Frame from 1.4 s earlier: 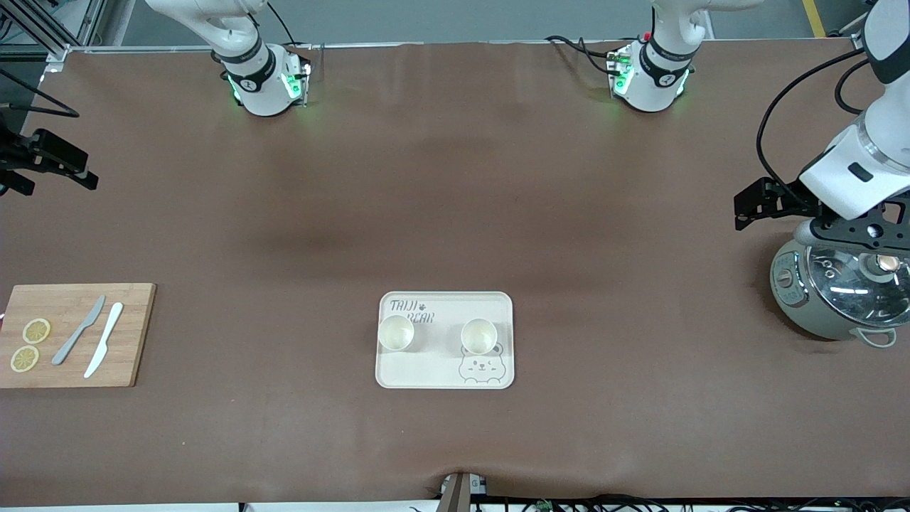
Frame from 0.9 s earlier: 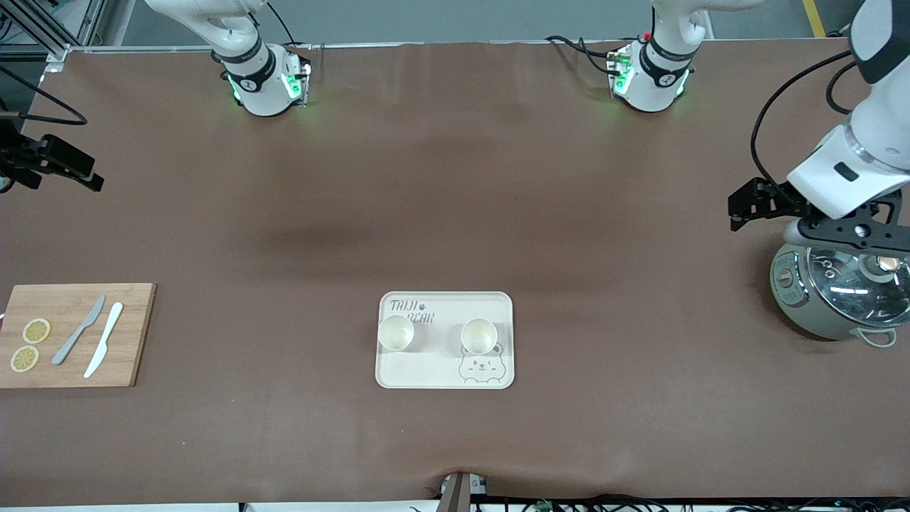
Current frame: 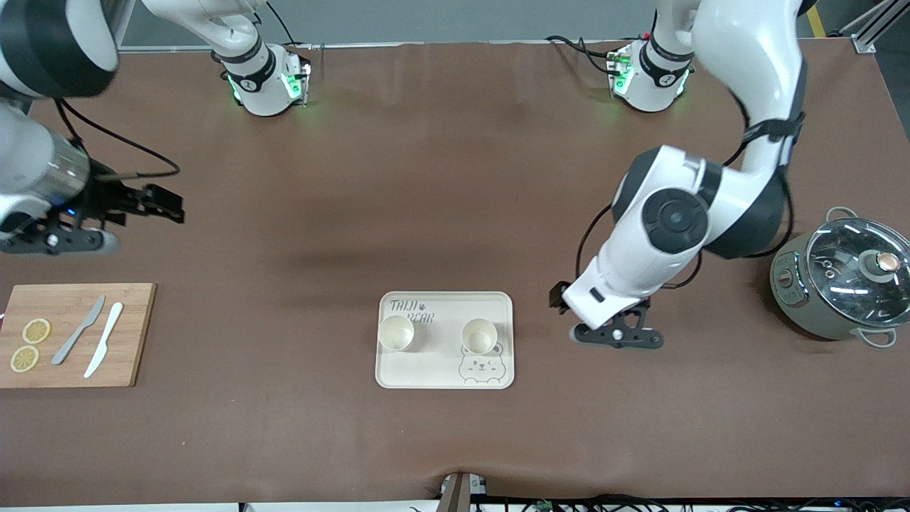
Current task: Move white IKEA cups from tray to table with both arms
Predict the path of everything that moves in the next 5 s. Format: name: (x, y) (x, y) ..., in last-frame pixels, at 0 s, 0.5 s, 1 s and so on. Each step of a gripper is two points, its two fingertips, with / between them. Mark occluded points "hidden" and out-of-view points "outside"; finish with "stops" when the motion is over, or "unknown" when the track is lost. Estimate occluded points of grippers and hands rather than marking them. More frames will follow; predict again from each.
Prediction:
white cup: (397, 333) (397, 333) (397, 333) (397, 333) (397, 333) (397, 333) (397, 336) (378, 345) (306, 363) (243, 365) (228, 358)
white cup: (479, 336) (479, 336) (479, 336) (479, 336) (479, 336) (480, 336) (484, 336) (502, 327) (563, 295) (621, 271) (638, 270)
robot's left gripper: (563, 309)/(612, 314) (511, 331)/(556, 335) (479, 336)/(521, 340) (474, 342)/(515, 347) (476, 345)/(516, 349) (477, 345)/(508, 345) (490, 346)/(492, 346) (510, 330)/(512, 330) (582, 297)/(584, 297) (642, 274)/(643, 275) (661, 272)/(662, 272)
robot's right gripper: (125, 218)/(179, 216) (207, 276)/(252, 276) (282, 316)/(324, 318) (322, 333)/(362, 335) (354, 331)/(393, 331) (368, 331)/(400, 330) (383, 333)/(386, 333) (371, 347)/(372, 347) (285, 370)/(286, 370) (215, 369)/(216, 369) (182, 360)/(183, 360)

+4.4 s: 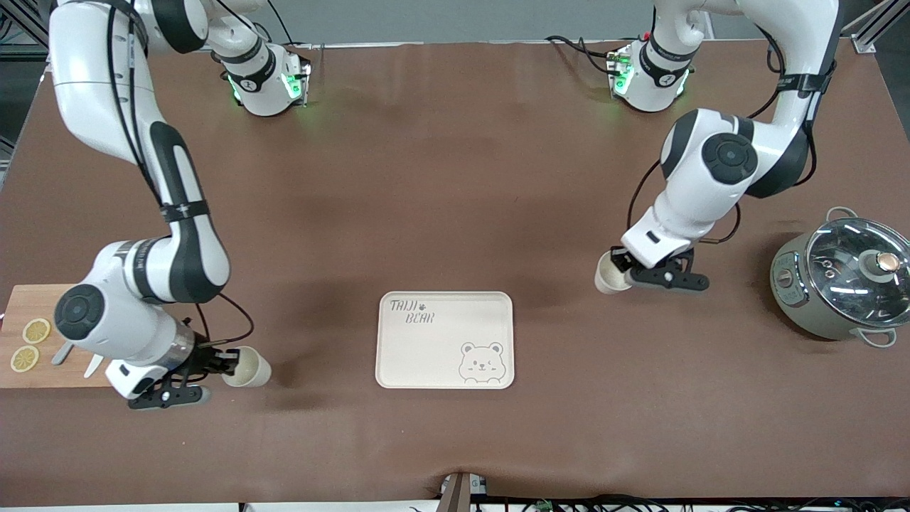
white cup: (247, 367) (232, 360) (218, 354) (209, 350) stops
white cup: (616, 272) (633, 270) (650, 268) (660, 267) stops
robot's left gripper: (627, 280)/(629, 280) (661, 272)/(662, 272) (662, 271)/(663, 272) (668, 275)/(669, 275) (653, 276)/(677, 281) (658, 262)/(697, 271) (682, 266)/(728, 272) (673, 262)/(724, 268) (712, 228)/(771, 235) (725, 217)/(786, 226) (740, 219)/(801, 228)
robot's right gripper: (230, 371)/(231, 371) (184, 363)/(185, 363) (193, 355)/(194, 355) (184, 356)/(205, 352) (160, 355)/(200, 347) (115, 324)/(160, 316) (79, 277)/(128, 272) (46, 227)/(100, 225) (42, 202)/(98, 202) (49, 206)/(104, 210) (44, 218)/(101, 220)

